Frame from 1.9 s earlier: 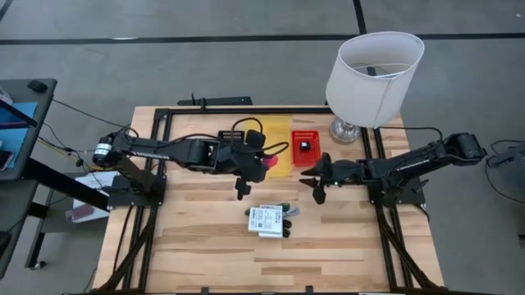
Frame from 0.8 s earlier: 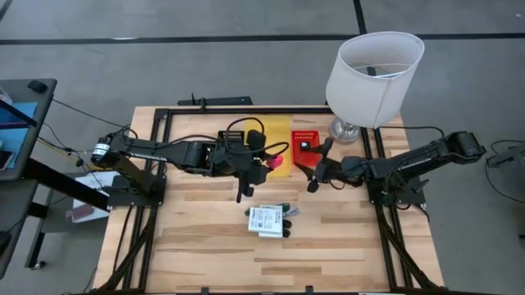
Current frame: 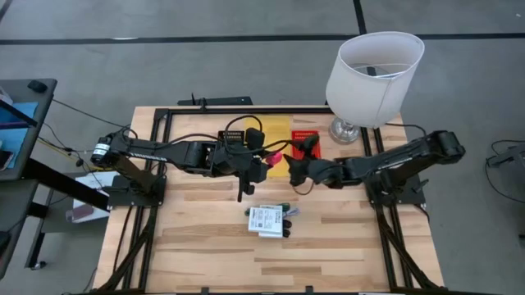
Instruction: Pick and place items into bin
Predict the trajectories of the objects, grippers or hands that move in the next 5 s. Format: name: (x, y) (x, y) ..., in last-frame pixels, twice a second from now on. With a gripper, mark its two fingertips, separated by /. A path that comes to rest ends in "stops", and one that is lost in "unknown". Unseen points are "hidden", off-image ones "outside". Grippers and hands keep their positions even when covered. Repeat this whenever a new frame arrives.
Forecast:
pink cube charger: (274, 158) (272, 160) (272, 160) (272, 160) (272, 159) (272, 159) (272, 161) (275, 152) (294, 142) (303, 148) (306, 150)
robot's left gripper: (275, 154)/(273, 163) (273, 156)/(271, 165) (273, 156)/(271, 165) (273, 155)/(271, 164) (274, 155)/(272, 164) (274, 155)/(272, 164) (274, 158)/(271, 167) (271, 159)/(268, 171) (249, 157)/(248, 169) stops
robot's right gripper: (283, 154)/(287, 141) (276, 155)/(280, 141) (274, 156)/(278, 142) (271, 162)/(275, 148) (270, 162)/(274, 148) (271, 159)/(273, 151) (271, 158)/(274, 150) (274, 154)/(277, 146) (296, 143)/(298, 136) (312, 145)/(313, 138) (312, 149)/(314, 136)

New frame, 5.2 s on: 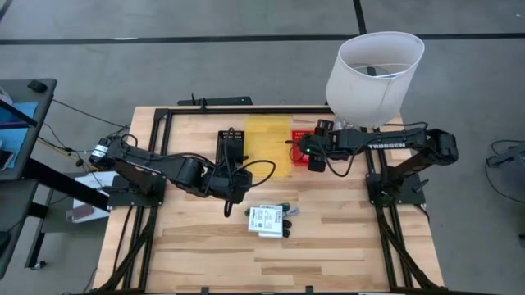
robot's left gripper: (248, 157)/(247, 170) (248, 155)/(247, 168) (238, 149)/(239, 165) (217, 146)/(220, 159) (210, 152)/(212, 165) (213, 156)/(215, 169) (202, 144)/(206, 156) (200, 144)/(204, 156) (201, 144)/(204, 156) (211, 148)/(215, 160) (229, 168)/(232, 182)
robot's right gripper: (311, 149)/(314, 136) (309, 149)/(312, 136) (298, 159)/(301, 145) (304, 172)/(306, 158) (301, 181)/(303, 167) (286, 180)/(288, 166) (279, 184)/(282, 170) (271, 194)/(276, 178) (276, 200)/(282, 185) (286, 195)/(294, 182) (298, 184)/(306, 172)

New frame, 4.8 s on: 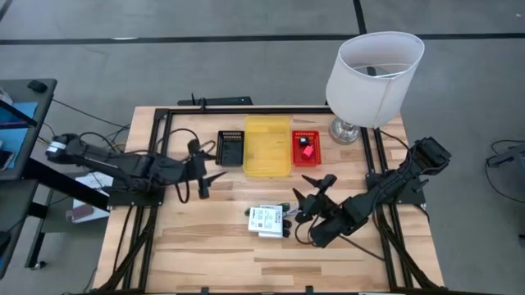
robot's left gripper: (224, 158)/(227, 171) (236, 185)/(238, 198) (247, 196)/(249, 208) (255, 213)/(257, 225) (252, 221)/(254, 234) (253, 223)/(253, 234) (252, 224)/(251, 235) (252, 227)/(251, 238) (251, 223)/(249, 233) (251, 220)/(250, 230) (252, 219)/(251, 229)
robot's right gripper: (293, 188)/(302, 176) (304, 176)/(311, 165) (312, 172)/(317, 161) (316, 171)/(320, 160) (319, 169)/(324, 158) stops

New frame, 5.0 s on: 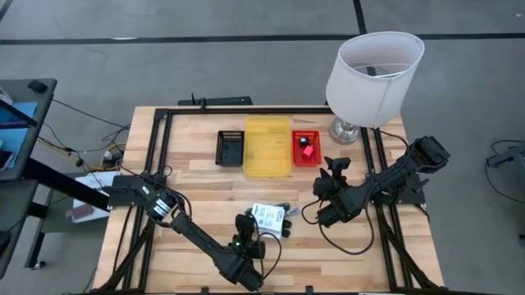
white-labelled hard drive: (267, 217) (267, 217) (267, 217) (267, 217) (267, 215) (262, 205) (254, 197) (246, 189) stops
robot's left gripper: (252, 219)/(251, 229) (253, 219)/(251, 228) (253, 218)/(252, 227) (253, 217)/(252, 225) (252, 214)/(250, 222) (252, 213)/(251, 220) (251, 216)/(251, 216) (236, 208)/(237, 211) (238, 203)/(237, 211) (241, 205)/(241, 215) (245, 220)/(244, 231)
robot's right gripper: (321, 168)/(325, 157) (321, 168)/(325, 157) (321, 168)/(325, 157) (321, 168)/(325, 157) (321, 168)/(325, 157) (320, 168)/(324, 158) (320, 169)/(324, 158) (320, 169)/(324, 158) (321, 168)/(325, 158) (321, 168)/(326, 157) (318, 184)/(323, 172)

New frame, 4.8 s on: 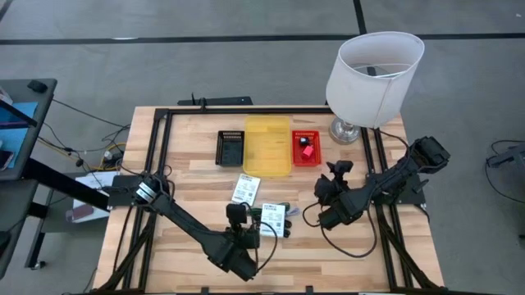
robot's left gripper: (245, 215)/(245, 227) (233, 200)/(236, 211) (214, 187)/(219, 201) (211, 190)/(214, 204) (210, 192)/(212, 207) stops
robot's right gripper: (322, 174)/(327, 163) (305, 206)/(309, 193) (297, 213)/(297, 199) (292, 232)/(290, 220) (286, 241)/(283, 232) (285, 240)/(282, 230) (283, 240)/(281, 231) (281, 237)/(279, 227) (279, 233)/(278, 224) (278, 231)/(276, 222) (277, 228)/(277, 226)

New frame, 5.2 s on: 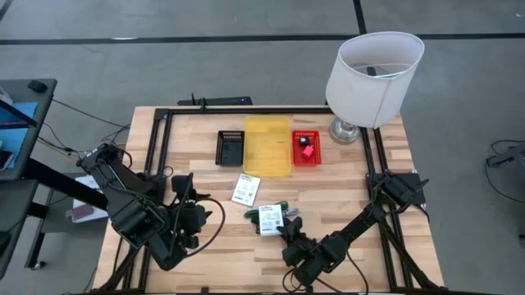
white-labelled hard drive: (272, 220) (270, 216) (264, 208) (263, 210) (257, 212) (254, 211) (254, 211) (253, 211) (250, 207) (241, 185) (217, 159)
robot's left gripper: (210, 195)/(211, 210) (216, 199)/(218, 215) (223, 191)/(226, 206) (234, 197)/(232, 208) (241, 205)/(239, 213) (243, 206)/(241, 215) (248, 206)/(246, 214) (247, 209)/(247, 210) (244, 205)/(244, 206) (237, 184)/(237, 185) (213, 155)/(214, 157)
robot's right gripper: (277, 227)/(277, 226) (275, 225)/(274, 223) (270, 219)/(270, 218) (269, 221)/(269, 219) (264, 224)/(264, 223) (260, 223)/(260, 222) (258, 222)/(258, 221) (258, 222)/(259, 220) (265, 228)/(267, 224) (278, 237)/(283, 230) (291, 226)/(298, 216)

